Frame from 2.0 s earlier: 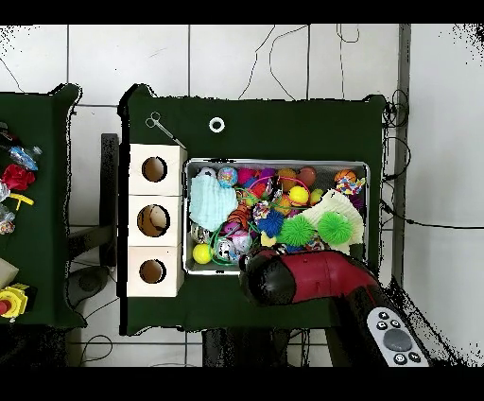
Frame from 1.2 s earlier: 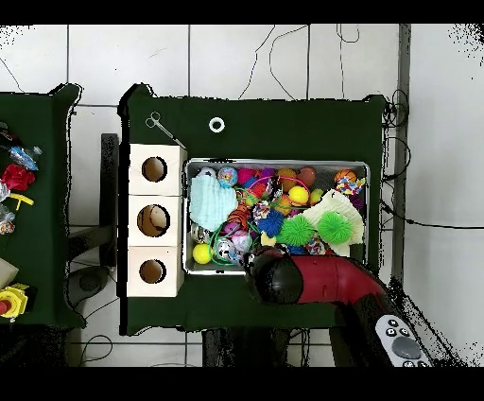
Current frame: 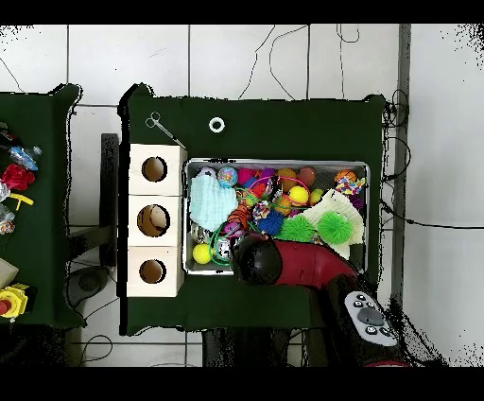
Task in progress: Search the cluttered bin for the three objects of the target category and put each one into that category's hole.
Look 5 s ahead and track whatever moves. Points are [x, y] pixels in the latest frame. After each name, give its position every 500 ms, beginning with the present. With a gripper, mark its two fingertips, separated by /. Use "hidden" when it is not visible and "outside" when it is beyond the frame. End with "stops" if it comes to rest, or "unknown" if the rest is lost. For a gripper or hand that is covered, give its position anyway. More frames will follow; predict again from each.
gripper: [245, 238]/[260, 236] [255, 243]/[270, 242] [256, 257]/[271, 257] [249, 265]/[263, 266] [249, 262]/[264, 266] [248, 258]/[262, 260] [235, 241]/[249, 240] [234, 230]/[249, 228] [237, 220]/[253, 218] [237, 211]/[253, 210] [211, 210]/[227, 208]

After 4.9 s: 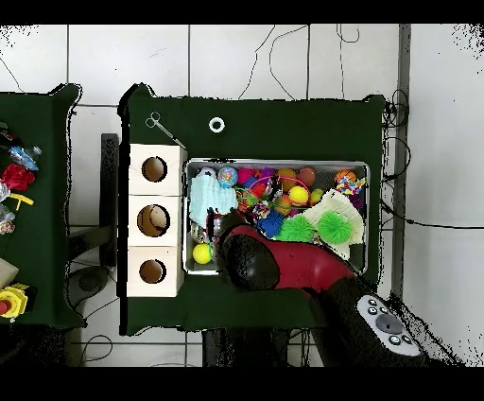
gripper: [218, 208]/[235, 207] [204, 220]/[221, 219] [217, 234]/[232, 234] [224, 241]/[239, 242] [228, 243]/[243, 245] [233, 238]/[248, 240] [225, 230]/[239, 232] [215, 229]/[229, 231] stops

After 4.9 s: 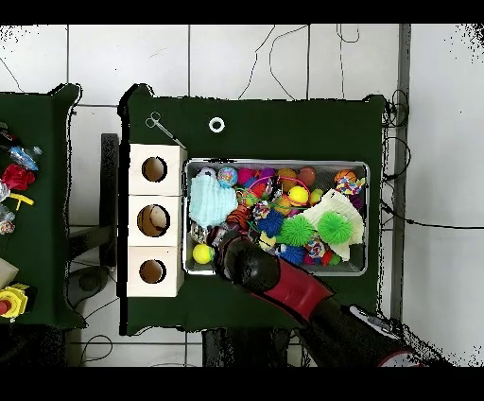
gripper: [215, 228]/[228, 234] [219, 232]/[229, 241] [221, 233]/[229, 245] [221, 234]/[228, 246] [221, 233]/[228, 246] [223, 231]/[226, 245] [222, 232]/[224, 245] [223, 234]/[224, 244] [220, 238]/[223, 248] [212, 273]/[212, 273] [231, 267]/[231, 267]

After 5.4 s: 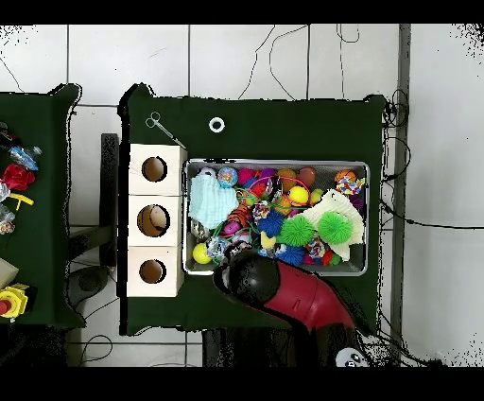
gripper: [245, 256]/[248, 260] [250, 236]/[260, 249] [245, 216]/[256, 226] [229, 205]/[241, 215] [208, 213]/[222, 222] [196, 227]/[209, 234] [198, 240]/[212, 245] [207, 248]/[221, 254] [209, 253]/[223, 258] [207, 266]/[220, 271] [215, 274]/[229, 278]

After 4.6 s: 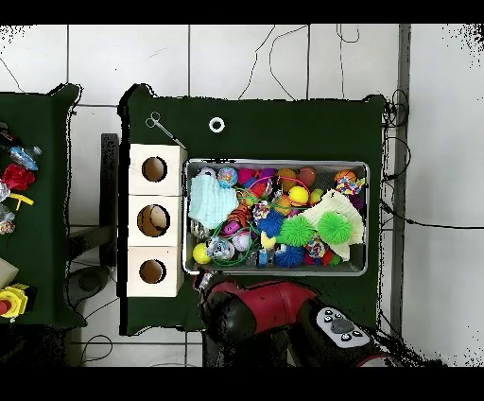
gripper: [207, 268]/[221, 273] [217, 274]/[231, 278] [220, 273]/[233, 276] [220, 270]/[234, 274] [221, 270]/[234, 274] [221, 270]/[235, 273] [222, 269]/[235, 273] [223, 269]/[236, 273] [223, 268]/[236, 273] [227, 268]/[240, 274] [231, 267]/[244, 273]

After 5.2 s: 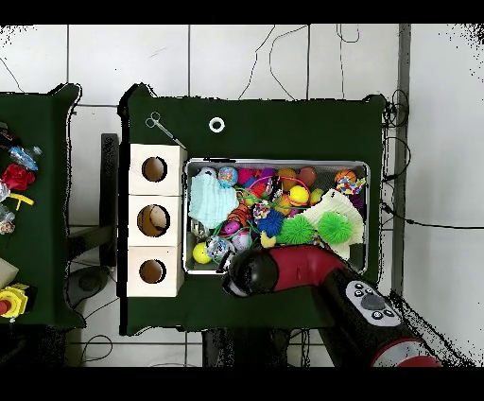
gripper: [233, 262]/[246, 268] [236, 236]/[249, 242] [214, 215]/[227, 222] [204, 211]/[217, 218] [219, 208]/[231, 216] [224, 215]/[237, 224] [211, 222]/[224, 230] [211, 232]/[224, 240] [214, 241]/[227, 248] [217, 242]/[230, 249] [227, 243]/[240, 250]

